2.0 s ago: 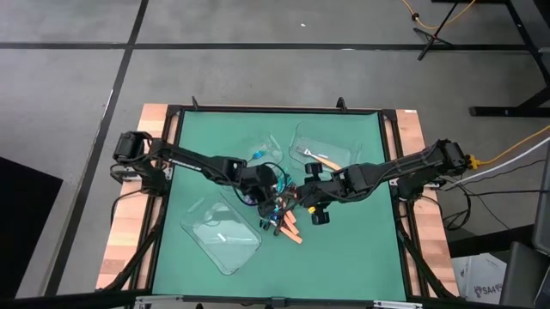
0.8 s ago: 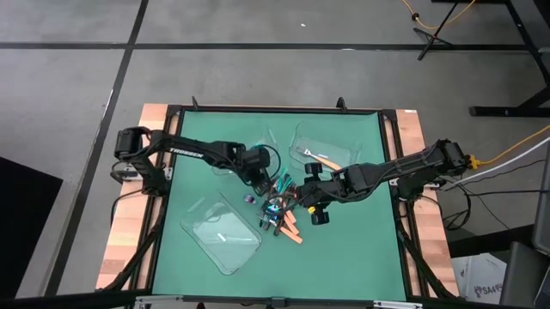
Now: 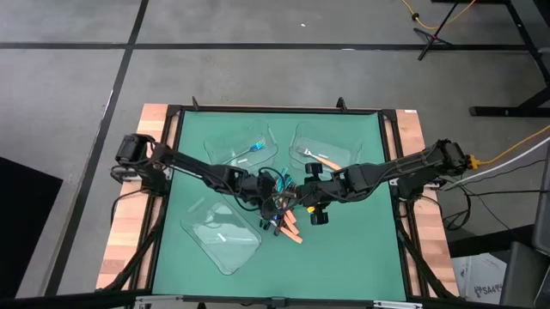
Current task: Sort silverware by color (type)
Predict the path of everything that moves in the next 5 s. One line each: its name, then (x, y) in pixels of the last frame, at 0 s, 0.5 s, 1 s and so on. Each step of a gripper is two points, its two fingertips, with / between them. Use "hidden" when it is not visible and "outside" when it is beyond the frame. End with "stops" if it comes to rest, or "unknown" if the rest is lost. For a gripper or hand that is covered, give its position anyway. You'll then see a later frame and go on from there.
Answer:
robot's right gripper: (301, 200)/(300, 191) (301, 200)/(300, 190) (301, 199)/(300, 190) (301, 199)/(300, 190) (301, 199)/(300, 190) (299, 200)/(298, 191) (288, 203)/(286, 194) (289, 199)/(287, 190) (297, 198)/(296, 189) (297, 194)/(297, 193) (297, 195)/(297, 195)

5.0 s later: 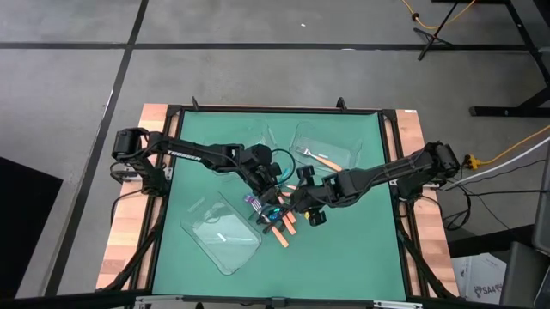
iridescent fork: (278, 203) (278, 203) (277, 201) (262, 183) (250, 169) (251, 168) (253, 168) (253, 166) (253, 163) (254, 156) (252, 152)
robot's left gripper: (280, 206)/(280, 207) (284, 195)/(284, 197) (270, 160)/(269, 163) (230, 146)/(230, 150) (235, 158)/(234, 163) (254, 167)/(253, 172) (261, 169)/(260, 174) (261, 170)/(260, 173) (261, 168)/(261, 169) (262, 165)/(262, 165) (255, 141)/(255, 141)
robot's right gripper: (297, 195)/(297, 195) (300, 195)/(300, 195) (292, 196)/(292, 196) (261, 185)/(261, 185) (252, 173)/(252, 173) (251, 170)/(251, 170) (251, 170)/(251, 170) (251, 170)/(251, 170) (251, 171)/(251, 170) (258, 176)/(260, 168) (296, 178)/(297, 171)

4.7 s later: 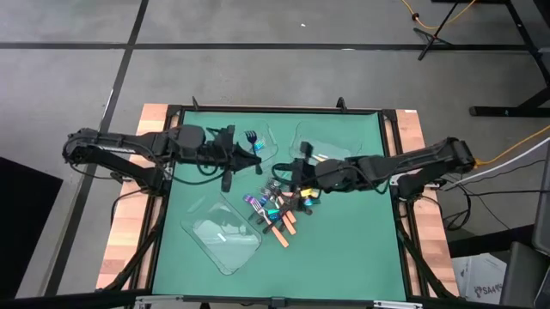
iridescent fork: (254, 152) (250, 152) (245, 151) (241, 151) (241, 154) stops
robot's left gripper: (261, 159)/(261, 159) (247, 133)/(247, 133) (240, 138)/(240, 138) (239, 151)/(239, 151) (238, 154)/(238, 154) (237, 156)/(237, 156) (238, 157)/(238, 157) (238, 157)/(238, 158) (238, 156)/(239, 159) (241, 153)/(243, 157) (246, 170)/(248, 174)
robot's right gripper: (276, 177)/(278, 169) (296, 179)/(297, 172) (295, 180)/(296, 172) (295, 180)/(296, 172) (295, 180)/(296, 172) (295, 180)/(296, 172) (295, 180)/(296, 172) (295, 180)/(296, 172) (296, 181)/(296, 174) (296, 185)/(296, 178) (296, 194)/(295, 186)

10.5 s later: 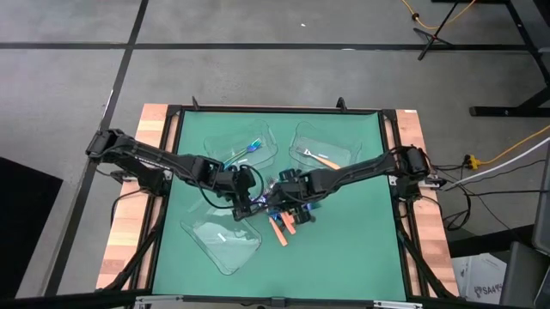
black fork: (274, 205) (273, 204) (273, 205) (270, 207) (267, 208) (265, 209) (264, 209) (263, 209) (255, 211) (234, 218) (225, 227)
robot's left gripper: (250, 195)/(253, 203) (250, 196)/(253, 203) (255, 200)/(257, 208) (258, 202)/(261, 208) (259, 201)/(263, 207) (260, 203)/(262, 205) (261, 203)/(261, 203) (261, 202)/(261, 202) (260, 201)/(261, 201) (230, 218)/(230, 218) (220, 227)/(219, 227)
robot's right gripper: (286, 199)/(286, 199) (294, 201)/(293, 201) (291, 199)/(291, 198) (276, 195)/(276, 195) (266, 195)/(266, 195) (266, 195)/(266, 195) (266, 195)/(265, 195) (267, 199)/(265, 193) (287, 195)/(285, 189) (301, 191)/(300, 184) (301, 194)/(300, 187)

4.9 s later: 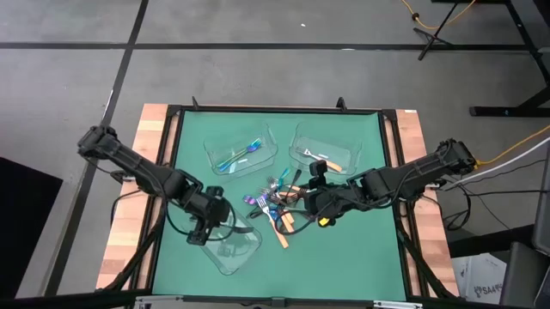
robot's right gripper: (301, 194)/(300, 187) (301, 194)/(300, 187) (301, 199)/(300, 191) (301, 199)/(300, 191) (301, 199)/(300, 191) (301, 199)/(300, 191) (301, 197)/(299, 190) (298, 186)/(297, 179) (289, 186)/(289, 179) (290, 196)/(290, 189) (290, 189)/(289, 183)

